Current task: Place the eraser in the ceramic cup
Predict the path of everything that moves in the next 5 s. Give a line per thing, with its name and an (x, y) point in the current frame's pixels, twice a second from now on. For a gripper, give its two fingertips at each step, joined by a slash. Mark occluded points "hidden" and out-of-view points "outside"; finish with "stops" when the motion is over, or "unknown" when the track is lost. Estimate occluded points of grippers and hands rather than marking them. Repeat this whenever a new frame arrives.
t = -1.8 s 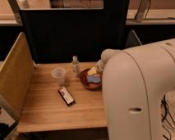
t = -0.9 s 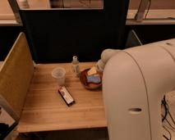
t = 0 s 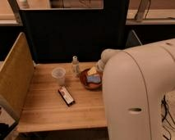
robot's right gripper: (89, 75)/(103, 69) (85, 75)/(99, 70) (75, 84)/(88, 75) (70, 92)/(81, 78) (70, 94)/(81, 80) (64, 96)/(76, 83) (62, 94)/(76, 83) (58, 102)/(69, 88) (55, 102)/(66, 89) (58, 96)/(69, 84) (59, 97)/(70, 87)

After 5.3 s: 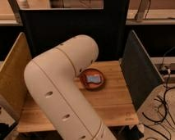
black eraser with white label: hidden hidden hidden hidden (65, 67) (54, 63) (50, 61) (50, 57) (54, 58) (51, 63) (51, 64)
robot's right gripper: (60, 96)/(67, 89) (65, 92)/(66, 91) (71, 85)/(72, 85) (70, 73)/(71, 73) (63, 62)/(64, 61) (47, 56)/(48, 55) (43, 54)/(44, 54) (44, 51)/(44, 50) (48, 52)/(49, 51) (45, 56)/(46, 55) (46, 58)/(47, 57)

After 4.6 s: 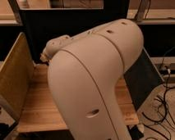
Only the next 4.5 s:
black eraser with white label: (51, 63) (51, 64) (52, 65) (54, 65) (54, 66) (53, 67) (53, 67) (52, 67) (53, 67) (54, 70)
robot's right gripper: (45, 57)/(46, 56) (46, 58)/(47, 57) (47, 58)/(48, 57) (50, 58)/(51, 58) (48, 59)/(49, 58) (49, 61)/(50, 60) (47, 60)/(48, 59) (44, 63)/(51, 57) (41, 65)/(54, 55) (41, 65)/(54, 55)

